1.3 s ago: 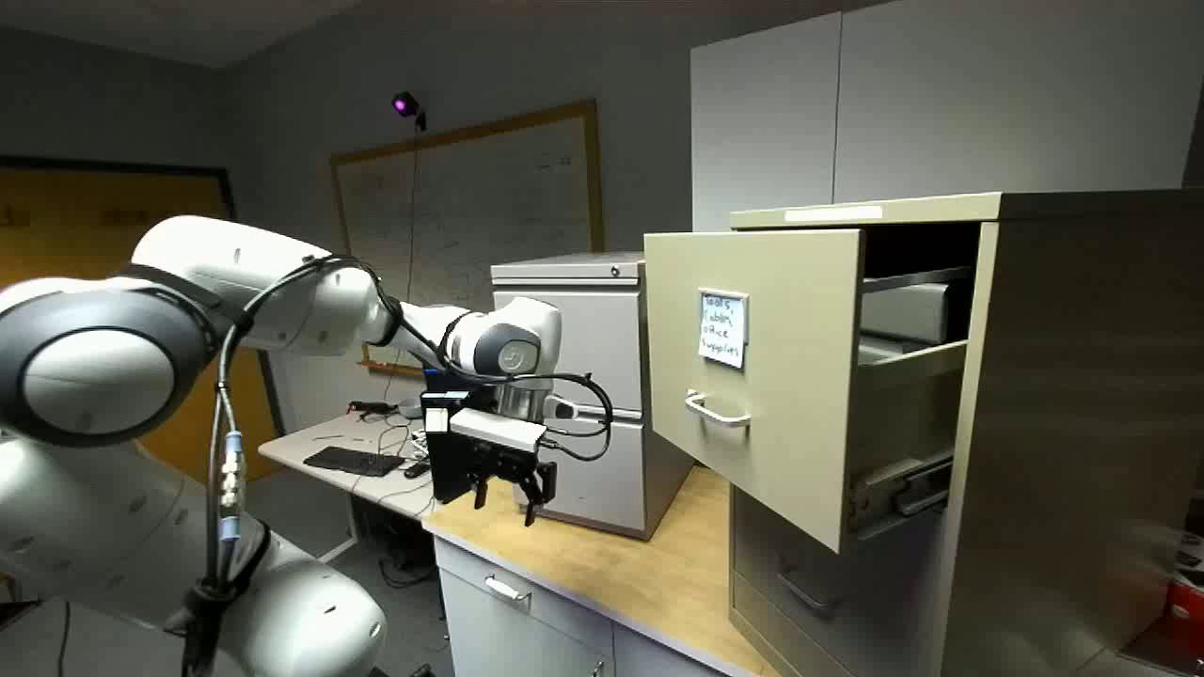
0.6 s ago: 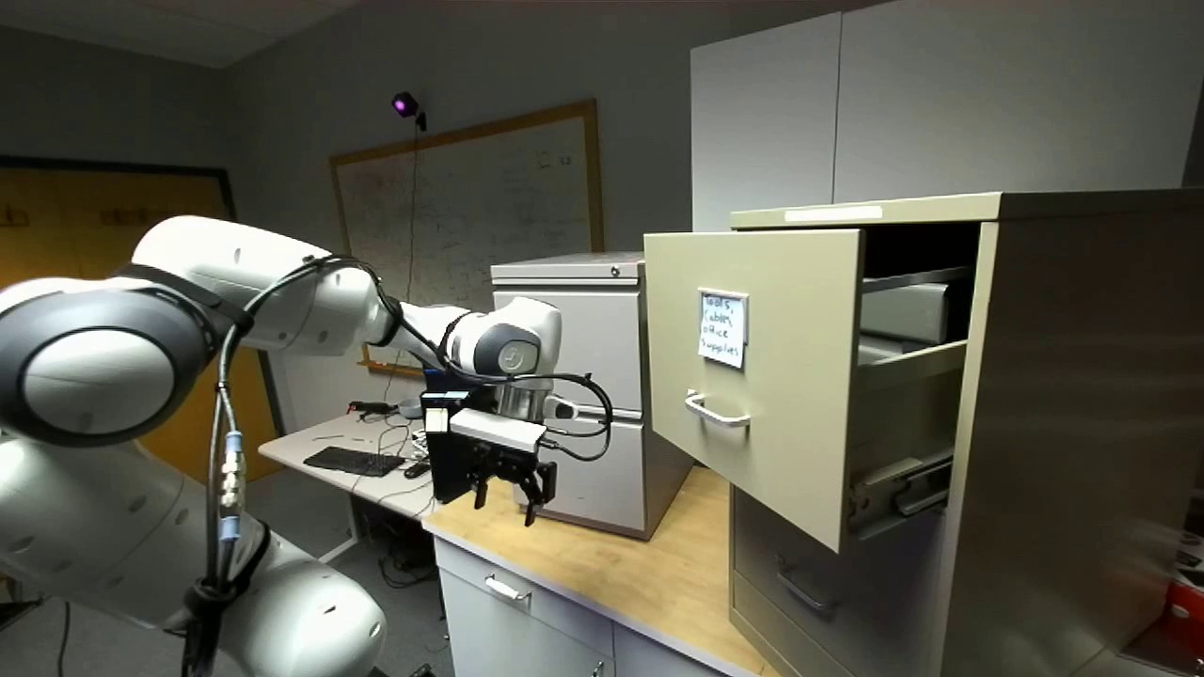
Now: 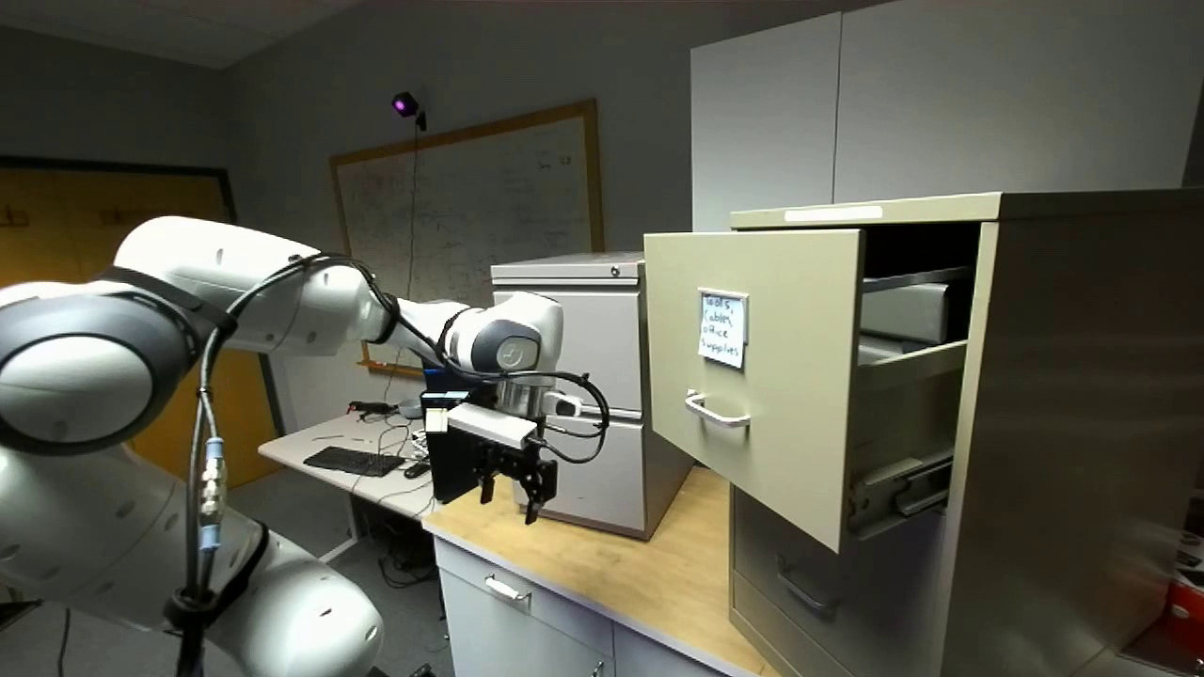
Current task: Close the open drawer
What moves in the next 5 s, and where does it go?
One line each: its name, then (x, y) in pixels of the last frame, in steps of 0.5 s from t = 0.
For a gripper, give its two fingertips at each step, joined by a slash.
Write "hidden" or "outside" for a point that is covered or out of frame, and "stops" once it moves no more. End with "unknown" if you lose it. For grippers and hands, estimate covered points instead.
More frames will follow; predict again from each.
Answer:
beige filing cabinet drawer with label: (790, 372) (790, 372) (790, 372) (790, 372) (790, 372) (794, 372) (807, 368) (821, 364) (834, 359) (847, 354) (860, 350)
gripper: (529, 522)/(487, 503) (531, 506)/(506, 484) (545, 478)/(540, 469) (575, 433)/(575, 432) (647, 383)/(647, 382) (692, 369)/(692, 368) (703, 345)/(703, 345) (728, 337)/(728, 336) (751, 320)/(751, 319) (772, 311)/(772, 311) (781, 310)/(780, 310)

